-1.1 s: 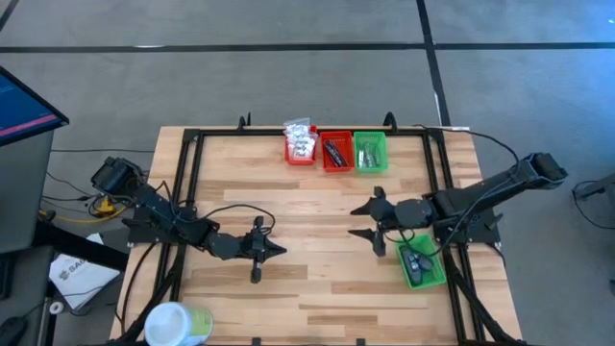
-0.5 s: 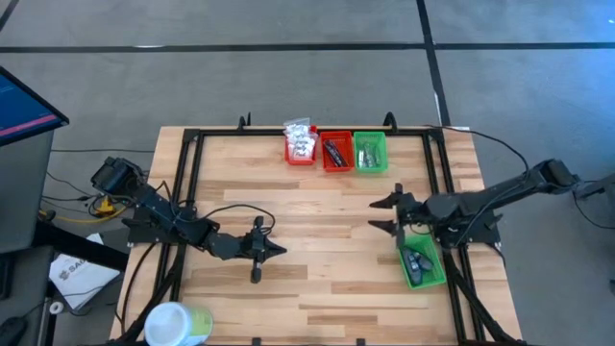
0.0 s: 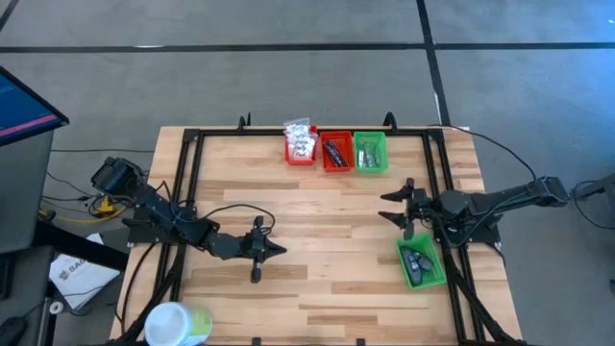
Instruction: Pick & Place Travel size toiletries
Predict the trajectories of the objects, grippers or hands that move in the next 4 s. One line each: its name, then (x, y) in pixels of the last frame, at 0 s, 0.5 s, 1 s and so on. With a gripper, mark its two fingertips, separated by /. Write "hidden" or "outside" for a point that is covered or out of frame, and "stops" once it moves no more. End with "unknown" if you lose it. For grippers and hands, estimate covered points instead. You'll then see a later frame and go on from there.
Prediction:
robot's left gripper: (287, 251)/(287, 251) (281, 246)/(281, 246) (255, 207)/(255, 207) (231, 222)/(231, 222) (234, 230)/(234, 230) (242, 228)/(242, 228) stops

